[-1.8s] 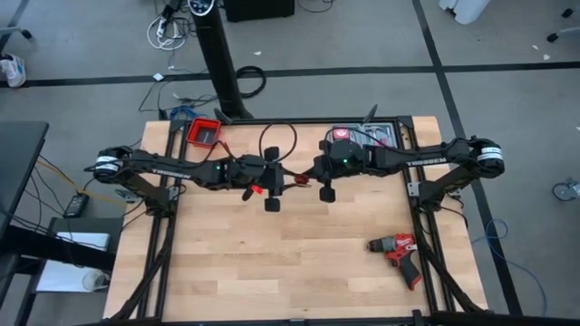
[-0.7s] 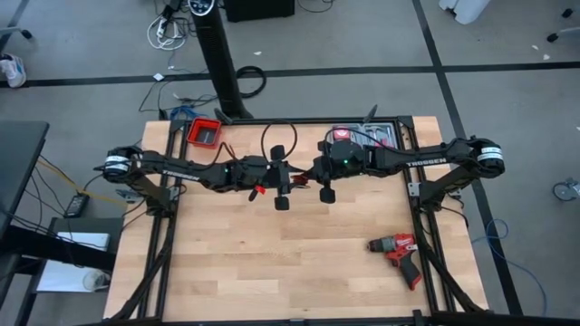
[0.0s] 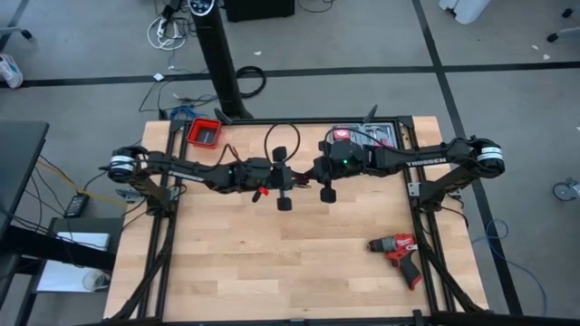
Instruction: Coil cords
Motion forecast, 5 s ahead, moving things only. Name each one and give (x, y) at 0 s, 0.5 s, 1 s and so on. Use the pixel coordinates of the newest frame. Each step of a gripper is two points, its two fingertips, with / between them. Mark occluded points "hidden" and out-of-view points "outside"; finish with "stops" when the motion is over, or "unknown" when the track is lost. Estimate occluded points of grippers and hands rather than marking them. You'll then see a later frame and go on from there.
robot's left gripper: (308, 177)/(308, 177) (299, 180)/(299, 180) (298, 180)/(298, 182) (295, 182)/(295, 184) (296, 179)/(296, 181) (300, 171)/(301, 175) (303, 172)/(304, 178) (303, 172)/(304, 178) (304, 174)/(304, 175) (300, 179)/(300, 179) (296, 184)/(296, 184)

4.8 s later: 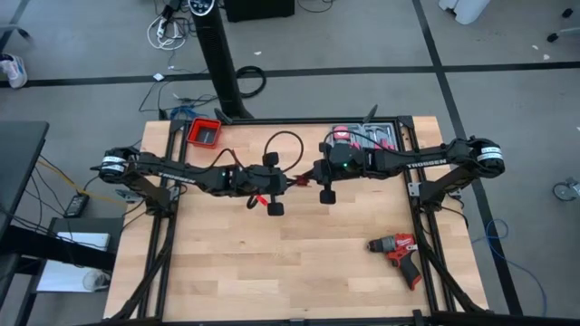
red wire spool: (302, 181) (302, 189) (303, 197) (303, 197) (303, 198) (307, 201) (312, 204) (312, 204) (310, 202) stops
robot's left gripper: (296, 183)/(296, 183) (295, 192)/(295, 192) (291, 202)/(291, 202) (293, 205)/(293, 205) (294, 204)/(294, 204) (293, 205)/(293, 208) (292, 198)/(292, 200) (297, 191)/(296, 195) stops
robot's right gripper: (303, 176)/(303, 176) (304, 184)/(304, 184) (305, 191)/(305, 191) (305, 191)/(305, 191) (306, 192)/(306, 192) (307, 193)/(307, 193) (312, 197)/(312, 197) (312, 197)/(312, 197) (309, 194)/(309, 194) stops

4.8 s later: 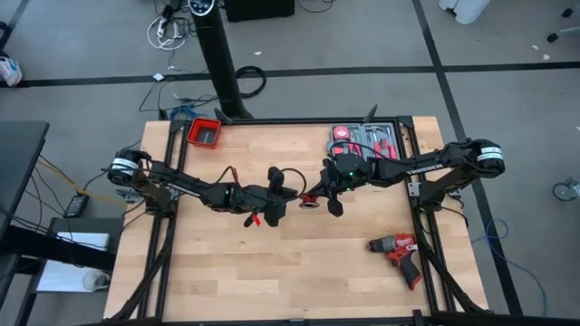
red wire spool: (309, 201) (307, 198) (305, 195) (303, 192) stops
robot's right gripper: (308, 194)/(308, 194) (308, 193)/(308, 193) (304, 188)/(304, 188) (303, 185)/(303, 185) stops

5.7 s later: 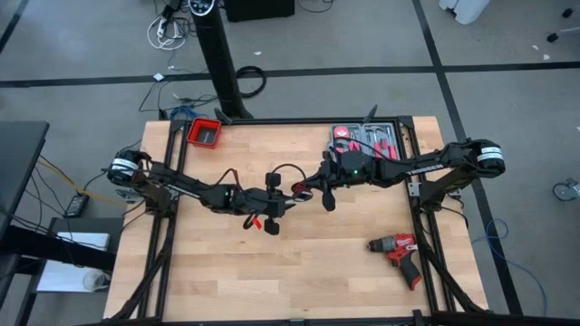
red wire spool: (302, 191) (300, 187) (302, 187) (303, 189) (301, 188) (299, 187) (299, 188) (300, 188) (304, 190) (311, 192) (316, 192)
robot's left gripper: (296, 201)/(296, 206) (295, 203)/(295, 208) (289, 197)/(289, 201) (291, 190)/(292, 195) (293, 189)/(293, 194) (294, 189)/(294, 194) (294, 189)/(295, 194) (294, 188)/(295, 193) (294, 188)/(295, 193) (289, 180)/(290, 184) (274, 168)/(276, 173)
robot's right gripper: (302, 181)/(302, 181) (301, 179)/(301, 179) (303, 181)/(303, 181) (303, 182)/(303, 182) (301, 179)/(301, 179) (300, 180)/(300, 180) (300, 184)/(300, 184) (299, 181)/(299, 181) (302, 182)/(302, 182) (313, 187)/(313, 187) (317, 186)/(317, 186)

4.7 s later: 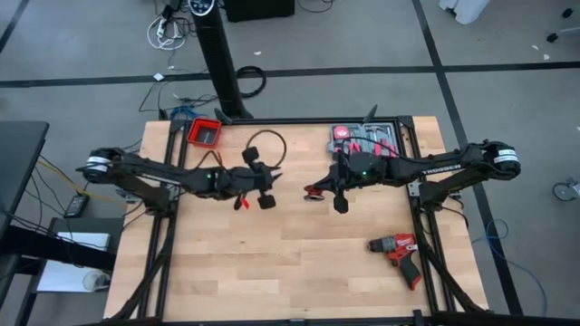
red wire spool: (314, 193) (319, 192) (312, 202) (307, 205) (308, 206) (310, 207) (311, 207) (312, 206) (320, 207) (331, 207) (338, 207)
robot's left gripper: (282, 170)/(283, 175) (271, 171)/(272, 176) (263, 173)/(264, 178) (260, 177)/(260, 181) (257, 184)/(257, 188) (254, 183)/(254, 188) (254, 181)/(255, 186) (255, 178)/(255, 183) (255, 178)/(255, 183) (255, 176)/(256, 181) (254, 171)/(255, 176)
robot's right gripper: (314, 187)/(314, 187) (320, 185)/(320, 185) (312, 195)/(312, 195) (307, 200)/(307, 199) (308, 202)/(308, 201) (310, 204)/(310, 200) (311, 201)/(311, 196) (319, 196)/(319, 191) (337, 189)/(337, 184) (343, 200)/(343, 195) (344, 204)/(344, 199)

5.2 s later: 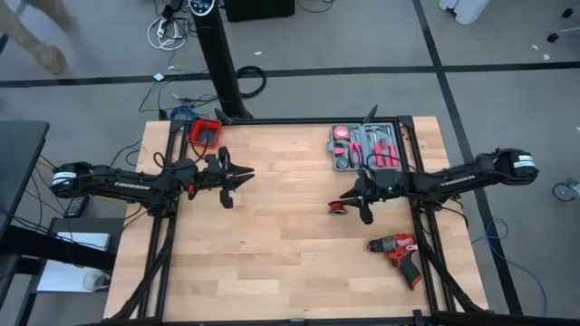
robot's left gripper: (254, 171)/(255, 175) (254, 171)/(255, 175) (244, 173)/(245, 177) (231, 169)/(231, 174) (229, 172)/(229, 177) (223, 173)/(223, 178) (228, 181)/(228, 185) stops
robot's right gripper: (340, 202)/(340, 198) (334, 201)/(334, 196) (333, 199)/(332, 194) (335, 196)/(335, 191) (351, 183)/(350, 178) (350, 193)/(349, 188) (355, 204)/(354, 199) (358, 196)/(357, 191) (362, 192)/(361, 186) stops

